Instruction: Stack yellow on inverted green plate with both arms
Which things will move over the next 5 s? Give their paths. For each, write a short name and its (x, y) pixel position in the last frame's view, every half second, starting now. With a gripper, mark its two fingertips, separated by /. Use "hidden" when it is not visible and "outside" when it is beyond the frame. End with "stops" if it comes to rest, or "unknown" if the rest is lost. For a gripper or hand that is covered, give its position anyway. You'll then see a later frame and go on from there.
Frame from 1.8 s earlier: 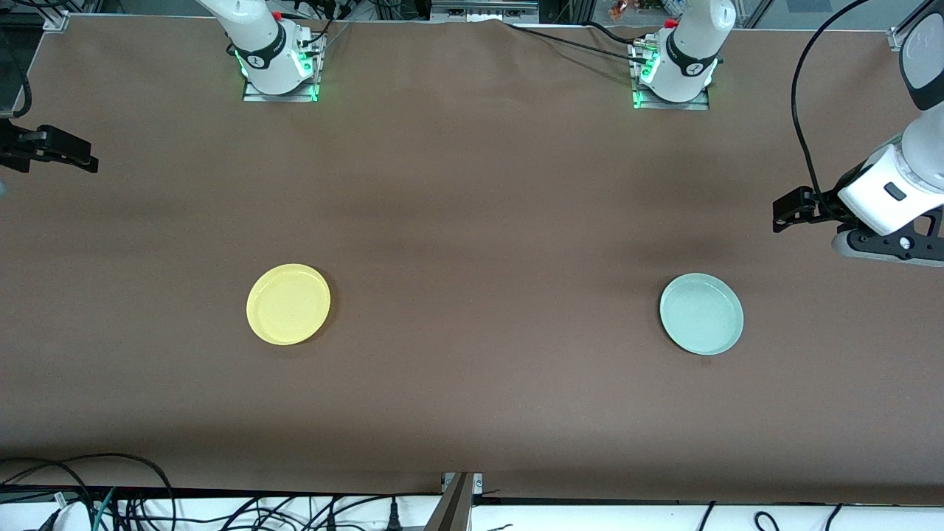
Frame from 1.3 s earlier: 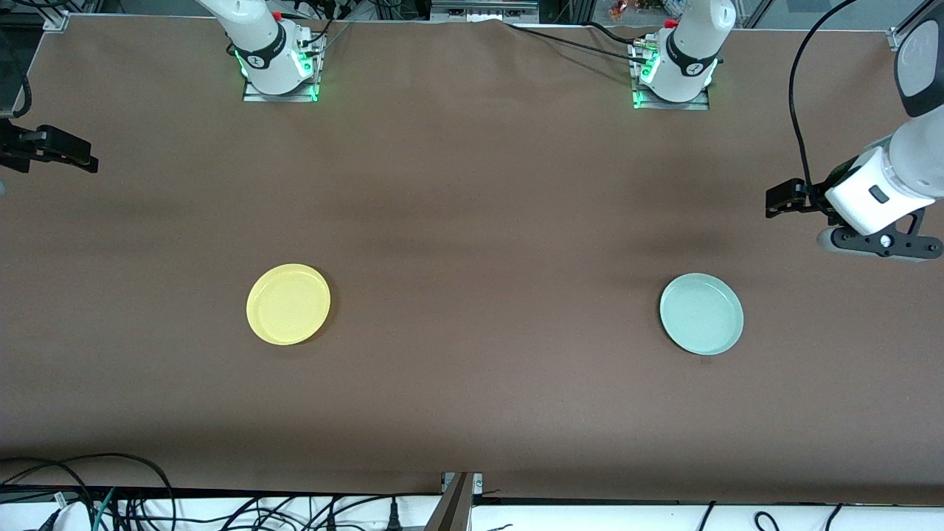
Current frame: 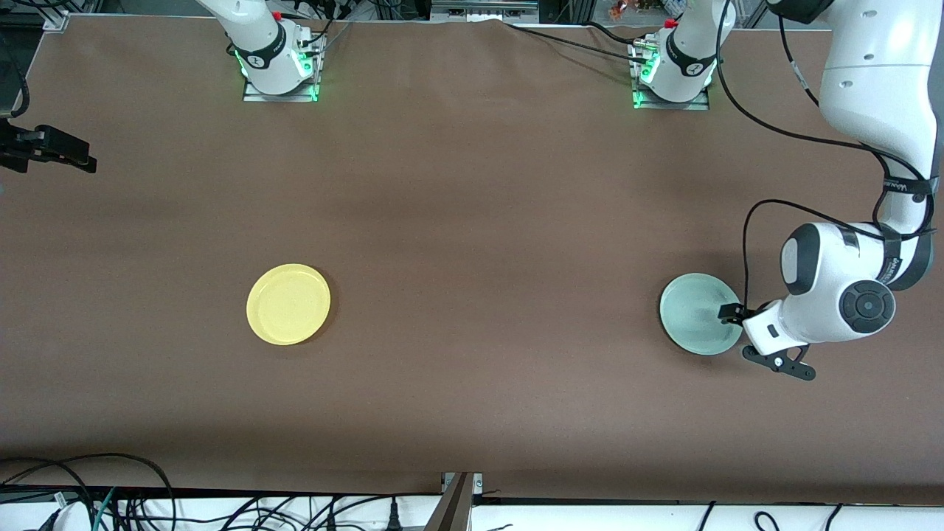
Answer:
pale green plate: (701, 313) (696, 307) (692, 302) (665, 276) (608, 250) (572, 250) (557, 264) (552, 270) (552, 270) (546, 267) (530, 261)
robot's left gripper: (724, 319)/(766, 334) (728, 320)/(753, 331) (731, 321)/(736, 323) (705, 293)/(706, 294) (651, 261)/(652, 261) (607, 248)/(609, 248) (587, 261)/(588, 261) (566, 255)/(567, 254) (565, 252)/(566, 251) (557, 245)/(558, 245) (531, 241)/(545, 236)
robot's right gripper: (29, 166)/(91, 167) (29, 166)/(91, 167) (29, 166)/(91, 167) (28, 166)/(91, 167) (27, 166)/(90, 167) (23, 165)/(85, 167) (22, 165)/(85, 167) (25, 168)/(87, 170) (45, 186)/(104, 188) (112, 237)/(158, 237) (171, 280)/(208, 283)

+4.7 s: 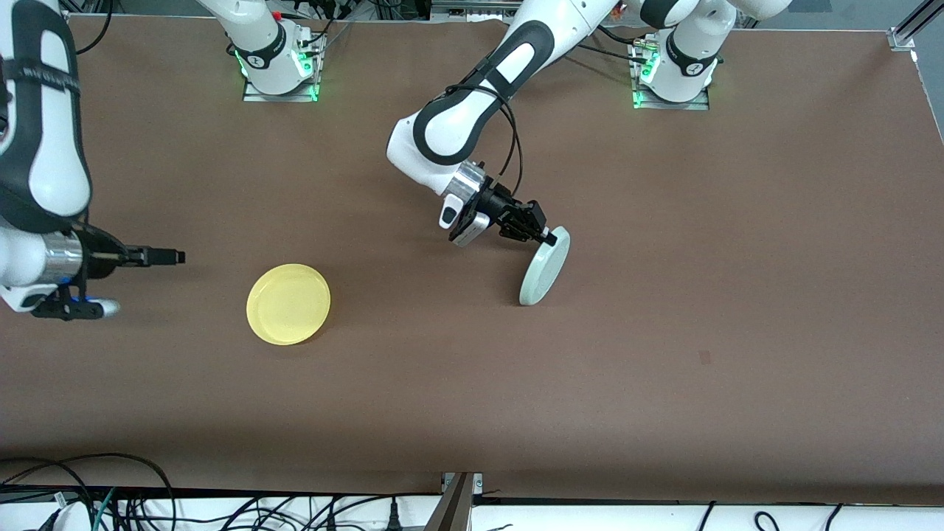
pale green plate: (544, 265) (521, 259) (511, 266) (501, 274) (499, 276) (499, 276) (499, 276) hidden hidden hidden hidden
yellow plate: (288, 304) (288, 304) (288, 304) (288, 304) (289, 307) (333, 307) (427, 299) (492, 278) (502, 277) stops
robot's left gripper: (553, 243)/(555, 242) (512, 238)/(536, 232) (466, 247)/(506, 240) (447, 263)/(489, 257) (562, 280)/(612, 281) (689, 254)/(747, 257) (745, 217)/(805, 214) (757, 199)/(815, 200) stops
robot's right gripper: (139, 255)/(180, 257) (187, 289)/(221, 293) (224, 300)/(256, 305) (234, 298)/(261, 302) (251, 300)/(253, 301) (289, 303)/(290, 303) (388, 290)/(389, 290) (461, 266)/(462, 266) stops

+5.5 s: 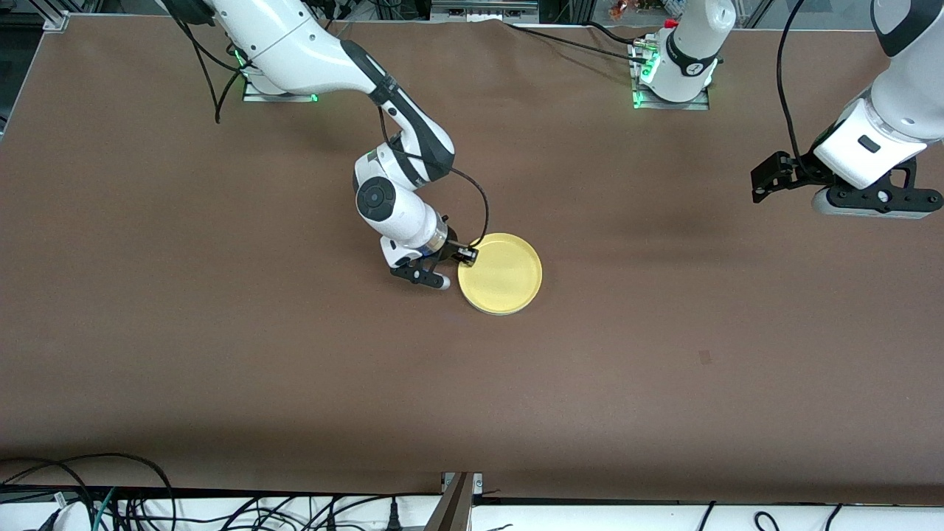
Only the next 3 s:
robot's right gripper: (461, 261)/(470, 264) (374, 267)/(415, 274) (254, 276)/(302, 277) (137, 241)/(191, 244) (55, 187)/(113, 192) (8, 144)/(71, 151) (23, 144)/(84, 150)

